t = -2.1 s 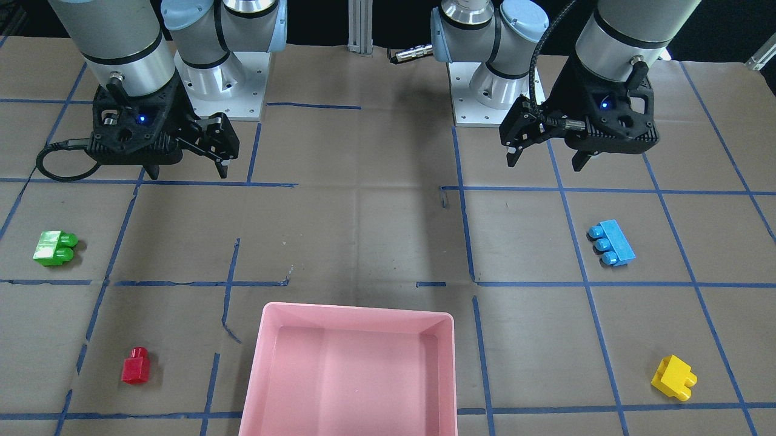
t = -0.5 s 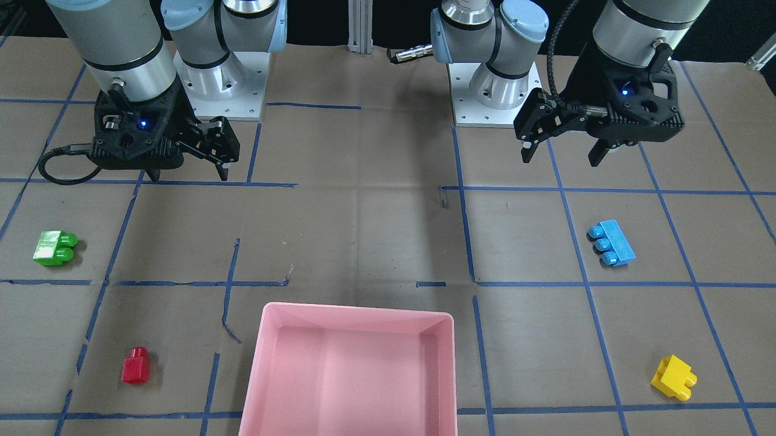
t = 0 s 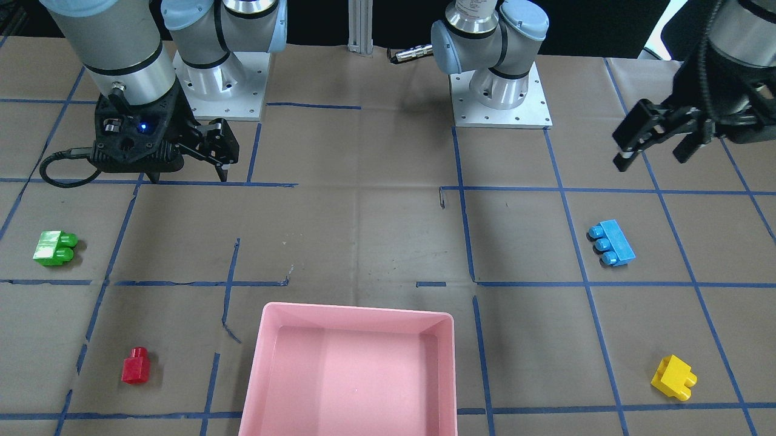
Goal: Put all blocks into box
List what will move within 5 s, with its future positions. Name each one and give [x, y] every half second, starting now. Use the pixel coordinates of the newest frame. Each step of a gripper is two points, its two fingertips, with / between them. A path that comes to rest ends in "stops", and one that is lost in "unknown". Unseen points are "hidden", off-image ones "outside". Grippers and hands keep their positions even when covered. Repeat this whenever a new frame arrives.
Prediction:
robot's left gripper: [675, 160]/[621, 168] [748, 152]/[701, 165] [718, 161]/[677, 175] [666, 186]/[629, 199] [647, 203]/[614, 216] [636, 225]/[606, 239] [634, 248]/[603, 260] [631, 250]/[599, 262] [627, 249]/[596, 258] [621, 250]/[599, 256] [630, 252]/[607, 258]
robot's right gripper: [222, 179]/[160, 181] [151, 182]/[85, 189] [53, 178]/outside [27, 222]/outside [37, 254]/outside [58, 254]/[10, 254] [72, 249]/[27, 248] [75, 249]/[29, 249] [78, 248]/[34, 248] [80, 247]/[39, 247] [78, 245]/[44, 245]

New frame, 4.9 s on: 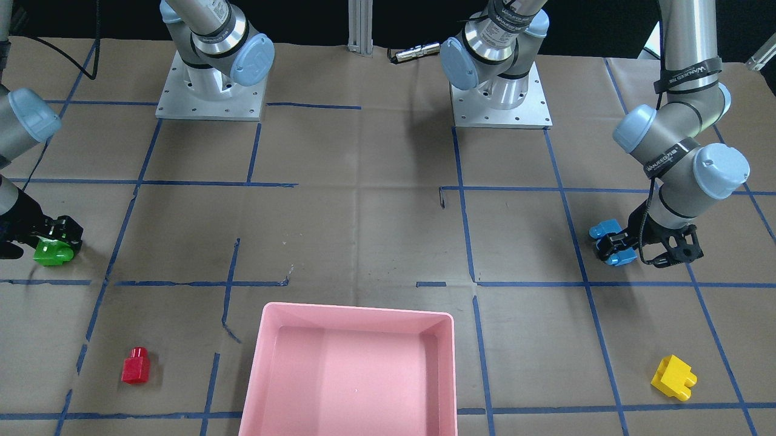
green block: [55, 249] [39, 243] [23, 237] [50, 254] [110, 289] [161, 315] [211, 330] [280, 347] [319, 353] [342, 354] [344, 354]
blue block: [612, 242] [634, 259] [655, 275] [591, 308] [459, 355] [385, 388] [381, 397] stops
robot's left gripper: [626, 251]/[603, 257] [668, 254]/[642, 260] [681, 291]/[645, 291] [566, 378]/[525, 373] [427, 398]/[388, 395] [419, 388]/[373, 385] [516, 378]/[454, 384] [666, 370]/[612, 384] [744, 370]/[691, 370] [742, 398]/[689, 376] [709, 408]/[664, 376]
robot's right gripper: [78, 246]/[43, 246] [68, 241]/[37, 240] [45, 232]/[11, 231] [45, 256]/[6, 257] [134, 286]/[98, 292] [188, 307]/[152, 316] [240, 316]/[203, 322] [330, 343]/[294, 345] [368, 358]/[331, 360] [370, 351]/[318, 357] [265, 344]/[203, 353]

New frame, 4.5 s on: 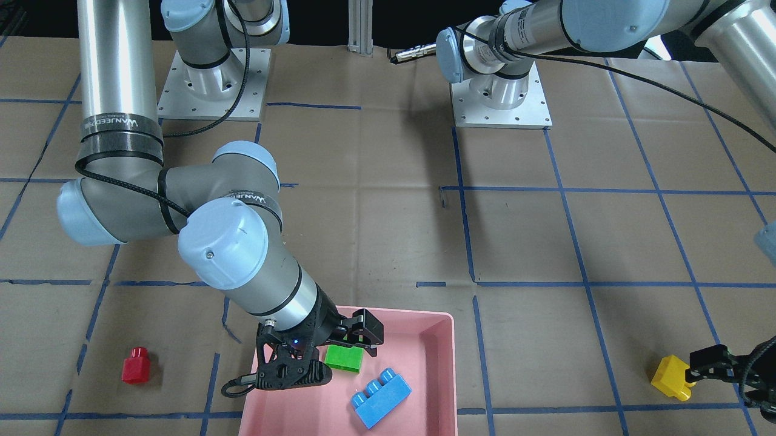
red block: [136, 366] [136, 366] [136, 366] [136, 366] [136, 366] [136, 366] [136, 366] [133, 366] [126, 367] [118, 368] [113, 355]
yellow block: [674, 378] [674, 378] [674, 378] [674, 378] [673, 377] [677, 383] [685, 396] [655, 403] [558, 400] [461, 397] [420, 406]
robot's left gripper: [740, 400]/[687, 377] [706, 406]/[662, 374] [691, 387]/[650, 357] [690, 385]/[651, 356] [690, 387]/[656, 363] [696, 388]/[668, 368] [730, 399]/[695, 380] [654, 410]/[616, 400] [506, 392]/[468, 392] [439, 385]/[401, 389] [448, 394]/[390, 398]
robot's right gripper: [367, 351]/[314, 358] [256, 342]/[193, 350] [169, 330]/[105, 329] [151, 339]/[95, 335] [159, 343]/[106, 344] [163, 355]/[111, 360] [164, 361]/[116, 366] [157, 364]/[133, 366] [148, 370]/[128, 372] [132, 366]/[111, 368] [128, 342]/[106, 344]

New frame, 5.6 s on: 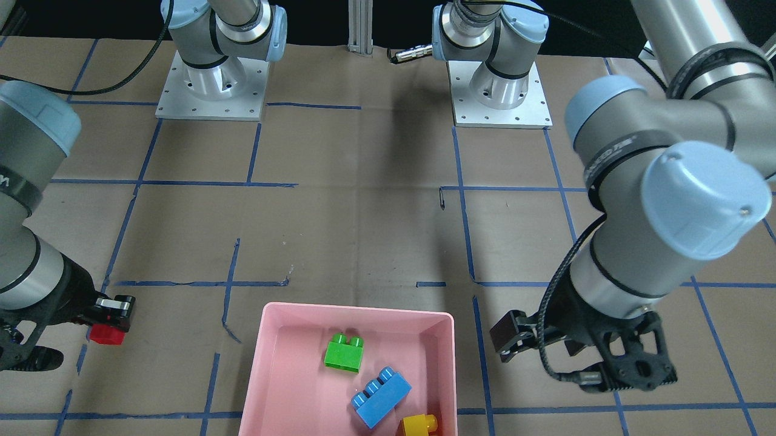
red block: [108, 327] [190, 347] [272, 367] [335, 382] [326, 377] [316, 372] stops
robot's left gripper: [561, 346]/[501, 352] [580, 228]/[520, 229] [564, 190]/[506, 185] [574, 186]/[515, 182] [576, 186]/[517, 183] [567, 186]/[508, 182] stops
robot's right gripper: [132, 326]/[110, 325] [235, 333]/[215, 327] [334, 371]/[317, 362] [356, 381]/[318, 365] [327, 335]/[272, 331] [282, 230]/[222, 240] [271, 176]/[215, 184] [236, 155]/[178, 157] [229, 151]/[170, 152] [247, 152]/[189, 156] [253, 157]/[196, 162]

